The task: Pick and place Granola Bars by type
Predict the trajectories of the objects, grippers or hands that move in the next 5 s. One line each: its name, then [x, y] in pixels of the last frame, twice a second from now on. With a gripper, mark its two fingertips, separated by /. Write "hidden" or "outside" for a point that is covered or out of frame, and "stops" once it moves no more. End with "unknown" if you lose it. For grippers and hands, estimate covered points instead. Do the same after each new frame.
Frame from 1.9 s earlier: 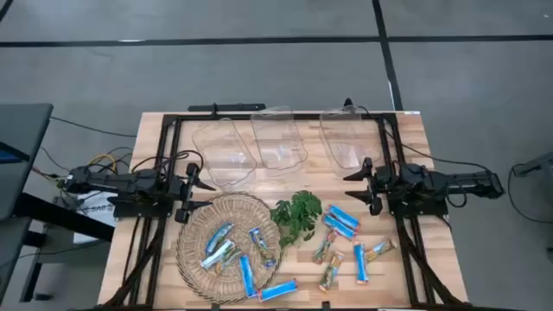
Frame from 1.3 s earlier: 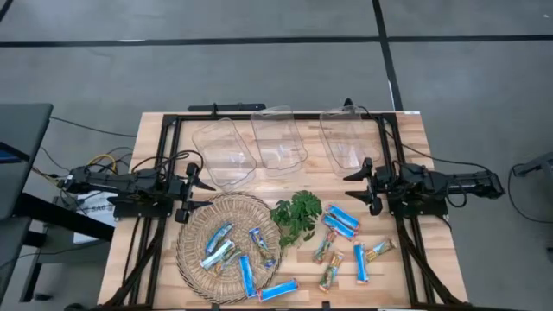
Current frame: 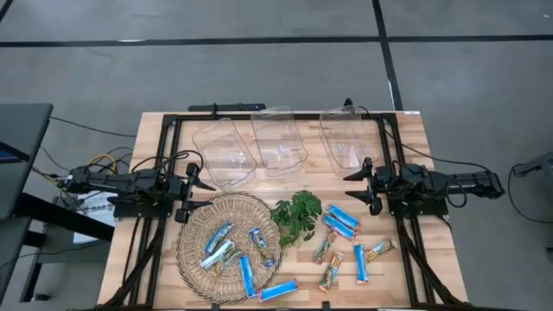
blue-green wrapped granola bar: [219, 238] [219, 238] [219, 238] [219, 238] [219, 238] [219, 238] hidden [219, 238] [227, 232] [243, 219] [237, 176]
robot's left gripper: [216, 191]/[213, 203] [216, 192]/[213, 203] [227, 191]/[227, 201] [222, 215]/[223, 226] [210, 235]/[215, 245] [213, 228]/[218, 237] [216, 227]/[221, 236] [218, 227]/[221, 234] [223, 231]/[223, 232] [251, 219]/[251, 221] [246, 170]/[247, 172]

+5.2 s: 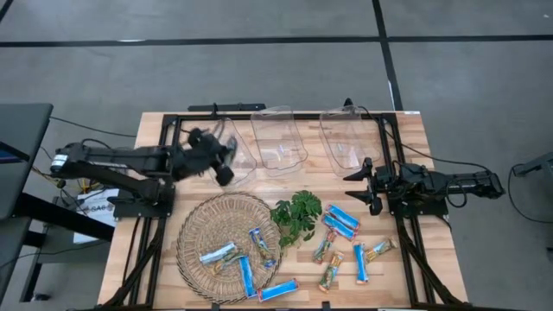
blue-green wrapped granola bar: [228, 152] [214, 132] [232, 143] hidden [232, 162] stops
robot's left gripper: [231, 146]/[232, 148] [216, 129]/[217, 130] [226, 144]/[227, 145] [231, 157]/[231, 158] [230, 149]/[233, 156] [237, 144]/[241, 152] [246, 210]/[244, 220] [232, 253]/[228, 262] [227, 254]/[225, 263] [224, 258]/[224, 267] [218, 254]/[219, 263]

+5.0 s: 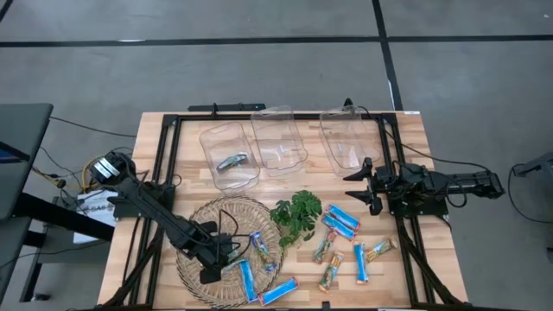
pale blue wrapped granola bar: hidden hidden hidden [242, 254] [251, 243] [267, 226] [275, 199] [275, 148] [273, 130] [280, 135] [279, 139]
robot's left gripper: [218, 254]/[219, 263] [219, 254]/[219, 263] [219, 255]/[219, 261] [226, 257]/[226, 259] [255, 258]/[255, 260] [271, 228]/[271, 230] [277, 204]/[277, 206] [279, 146]/[280, 148] [273, 127]/[274, 128] [280, 139]/[281, 141] [280, 137]/[281, 142]

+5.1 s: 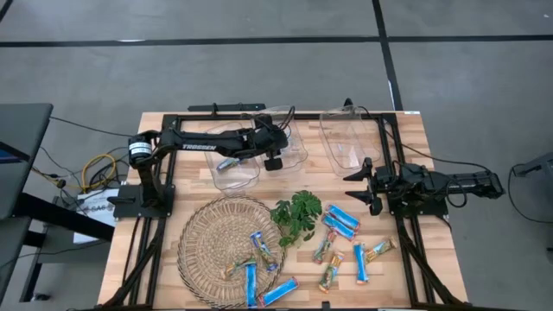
pale blue wrapped granola bar: [278, 140] [283, 159] stops
robot's left gripper: [280, 136]/[281, 143] [285, 142]/[287, 151] [278, 169]/[279, 178] [258, 224]/[255, 233] [240, 242]/[238, 251] [228, 253]/[227, 263] [230, 257]/[229, 267] [235, 265]/[235, 274] [237, 259]/[238, 268] [239, 260]/[240, 269] [240, 263]/[240, 265]

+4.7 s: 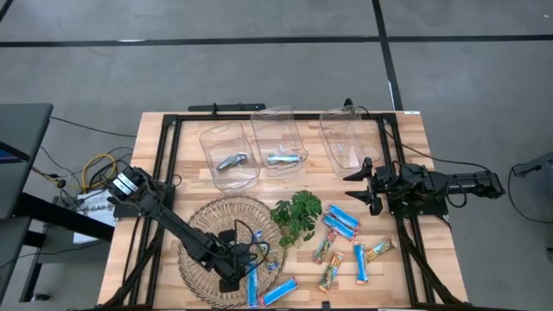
green and gold granola bar: hidden hidden [247, 254] [258, 212] [266, 168] [269, 132] [279, 136] [280, 142] stops
robot's left gripper: [239, 261]/[240, 267] [240, 263]/[240, 266] [246, 259]/[245, 262] [259, 222]/[259, 224] [266, 164]/[267, 167] [269, 129]/[269, 131] [279, 135]/[280, 137] [281, 142]/[282, 144] [279, 139]/[280, 148] [278, 166]/[279, 176] [260, 229]/[257, 240]

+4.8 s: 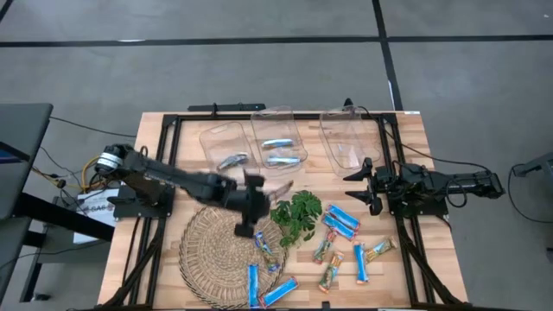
granola bar with dark blue ends: [265, 251] [265, 251] [265, 251] [265, 251] [265, 251] [266, 250] [267, 249] [270, 243] [267, 238] [276, 180] [245, 139]
robot's left gripper: [267, 205]/[265, 214] [249, 248]/[247, 259] [256, 248]/[249, 255] [271, 251]/[264, 256] [269, 247]/[262, 252] [270, 247]/[263, 252] [267, 247]/[267, 248] [268, 238]/[266, 241] [265, 232]/[263, 236] [272, 178]/[271, 182] [240, 147]/[242, 149]

